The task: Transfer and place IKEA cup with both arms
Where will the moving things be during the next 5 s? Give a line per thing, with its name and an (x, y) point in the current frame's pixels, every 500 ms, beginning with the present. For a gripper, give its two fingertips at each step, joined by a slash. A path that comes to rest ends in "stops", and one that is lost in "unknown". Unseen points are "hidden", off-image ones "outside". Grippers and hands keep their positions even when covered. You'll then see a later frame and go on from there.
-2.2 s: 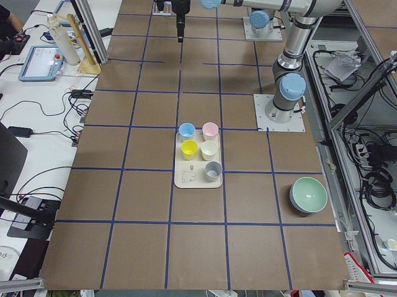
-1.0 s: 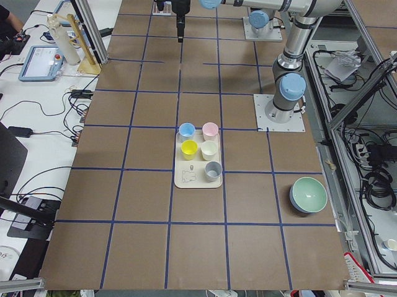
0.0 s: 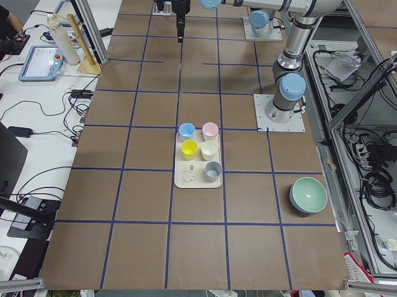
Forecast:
robot's left gripper: (180, 42)/(180, 30) (180, 42)/(180, 30) (180, 42)/(180, 30) (179, 43)/(179, 29) (179, 40)/(178, 24) (178, 35)/(176, 16) (177, 30)/(173, 9) (174, 14)/outside outside outside outside
robot's right gripper: outside outside outside outside outside outside (177, 0)/outside (184, 4)/(183, 3) outside outside outside

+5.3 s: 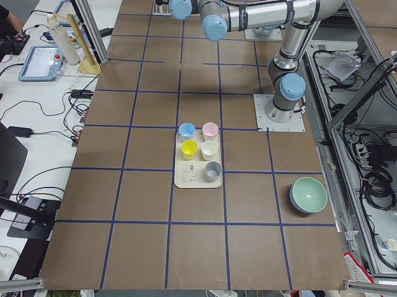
light blue cup: hidden hidden hidden hidden hidden hidden hidden hidden (174, 88) (177, 109) (182, 141)
robot's left gripper: outside outside outside outside outside outside outside (176, 18)/(176, 17) (175, 67)/(175, 66) (174, 112)/(174, 111) (182, 149)/(182, 148)

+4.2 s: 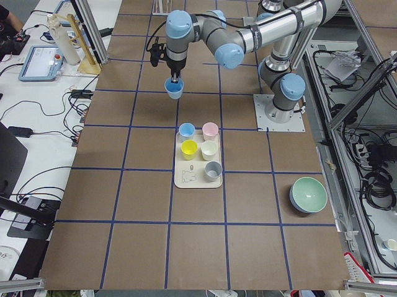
light blue cup: (174, 88) (179, 120) (184, 152) (187, 168) stops
robot's left gripper: (175, 82)/(175, 82) (175, 127)/(175, 126) (186, 155)/(186, 155) (189, 162)/(189, 161) (188, 166)/(189, 159) (188, 163)/(191, 145) (196, 130)/(197, 112) (195, 85)/(194, 70) (191, 56)/(191, 43) (191, 48)/(192, 36) (191, 48)/(193, 35)

